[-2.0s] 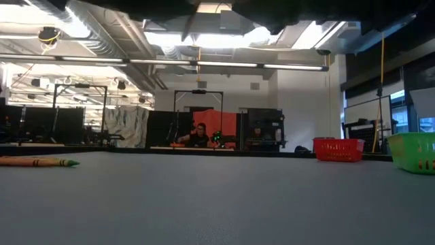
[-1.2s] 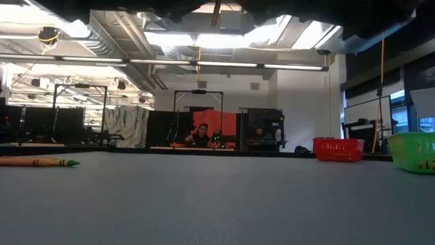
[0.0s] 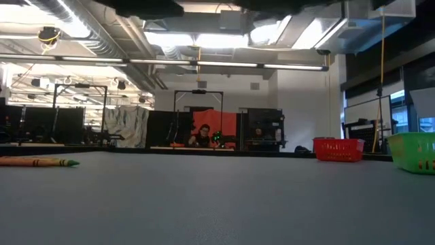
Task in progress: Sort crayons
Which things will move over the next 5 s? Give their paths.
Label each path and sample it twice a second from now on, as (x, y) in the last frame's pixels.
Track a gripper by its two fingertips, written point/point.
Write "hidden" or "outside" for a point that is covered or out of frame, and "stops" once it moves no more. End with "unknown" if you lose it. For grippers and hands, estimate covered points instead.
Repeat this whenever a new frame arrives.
orange crayon: hidden (333, 152) (395, 171) (402, 173) (404, 173) (412, 166) (387, 114) (412, 105) hidden hidden hidden
robot's right gripper: outside (310, 29)/(308, 32) (346, 75)/(344, 77) (394, 143)/(374, 142) (409, 178)/(390, 173) (387, 177)/(385, 176) (354, 111)/(352, 111) (393, 105)/(393, 104) (421, 114)/(421, 114) (433, 127)/(433, 126) (374, 102)/(379, 103)

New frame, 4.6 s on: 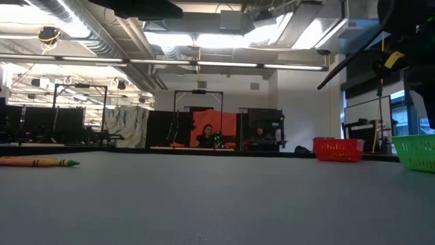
orange crayon: (33, 159) (33, 159) (33, 159) (33, 159) (35, 159) (54, 152) (99, 124) (151, 69) (181, 32) (199, 10) (202, 10)
robot's left gripper: (184, 15)/(181, 13) (171, 46)/(167, 45) (80, 126)/(69, 125) (61, 141)/(47, 141) (52, 162)/(37, 165) (48, 167)/(48, 167) (104, 124)/(104, 124) (155, 74)/(155, 74) (190, 25)/(190, 24) outside outside
robot's right gripper: outside (334, 83)/(337, 87) (267, 40)/(266, 43) (256, 48)/(253, 52) (255, 47)/(253, 51) (255, 48)/(253, 52) (256, 48)/(253, 52) (244, 49)/(244, 57) (226, 31)/(228, 41) outside outside/(205, 3)

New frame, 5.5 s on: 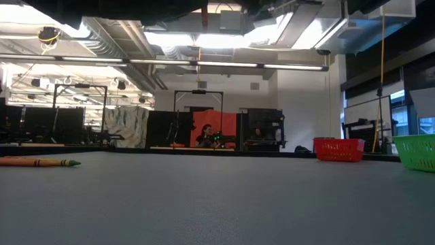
orange crayon: (205, 10) (205, 11) (206, 14) (261, 32) (353, 59) (421, 82) hidden hidden hidden hidden hidden
robot's left gripper: (207, 0)/(207, 0) (208, 0)/outside (207, 3)/(207, 3) (192, 12)/(190, 12) (182, 24)/(178, 25) (182, 25)/(178, 25) (182, 25)/(178, 25) (182, 24)/(179, 25) (138, 91)/(132, 90) (54, 126)/(39, 124) (20, 158)/(4, 159)
robot's right gripper: outside outside outside outside (324, 55)/(324, 56) (408, 94)/(409, 94) outside (410, 112)/(416, 109) (284, 50)/(288, 52) (252, 25)/(254, 29) (247, 42)/(249, 44)

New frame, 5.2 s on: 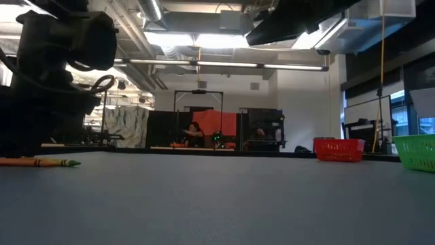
orange crayon: (24, 159) (43, 150) (111, 99) (179, 22) (204, 17) (204, 12) (274, 33) (344, 54) hidden hidden hidden
robot's left gripper: (25, 163)/(10, 165) (23, 167)/(22, 167) (104, 107)/(104, 107) (178, 38)/(177, 38) (206, 24)/(206, 24) (208, 14)/(207, 14) (191, 17)/(188, 18) (187, 21)/(185, 23) (187, 21)/(185, 23) (188, 19)/(186, 20) (189, 17)/(187, 18)
robot's right gripper: (247, 42)/(249, 44) (247, 42)/(249, 44) (244, 40)/(248, 46) (217, 17)/(221, 29) outside/(202, 1) outside (226, 15)/(227, 16) (322, 53)/(322, 53) (403, 85)/(404, 84) outside outside

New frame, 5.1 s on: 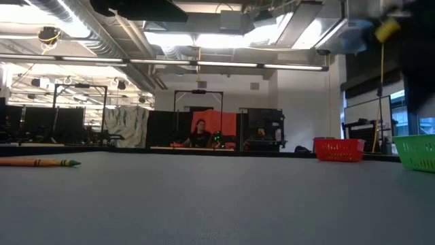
green crayon: (48, 163) (48, 163) (48, 163) (69, 163) (95, 136) (134, 91) (173, 48) (186, 14) (187, 17) (196, 20) (238, 38)
robot's left gripper: (189, 17)/(187, 18) (156, 78)/(150, 79) (85, 132)/(71, 131) (79, 170)/(67, 172) (78, 172)/(76, 172) (125, 112)/(125, 112) (183, 40)/(182, 40) outside (192, 1)/(192, 1) outside (188, 13)/(185, 8)
robot's right gripper: (414, 115)/(420, 108) (283, 50)/(289, 50) (257, 62)/(260, 62) (255, 60)/(259, 60) (254, 61)/(259, 61) (253, 59)/(260, 62) (251, 57)/(259, 60) (212, 35)/(221, 39) (181, 13)/(189, 21) (182, 13)/(183, 14) (197, 29)/(198, 29)

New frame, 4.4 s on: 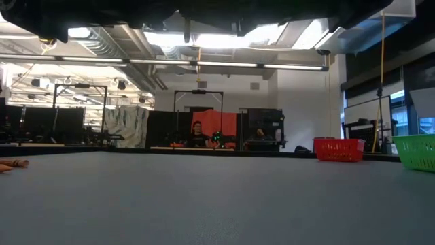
green crayon: (188, 16) (229, 34) (271, 52) (313, 87) (328, 114) (336, 131) hidden hidden hidden hidden hidden
robot's left gripper: outside (192, 8)/(190, 4) (165, 41)/(164, 39) (165, 41)/(164, 41) (165, 41)/(164, 41) (165, 41)/(164, 40) (165, 41)/(164, 40) (142, 83)/(136, 82) (60, 109)/(42, 104) outside outside
robot's right gripper: (181, 11)/(183, 14) (189, 23)/(189, 23) (255, 48)/(256, 48) (311, 90)/(311, 89) (331, 118)/(332, 118) (335, 136)/(337, 136) (320, 119)/(328, 118) (270, 55)/(274, 60) (258, 13)/(256, 23) stops

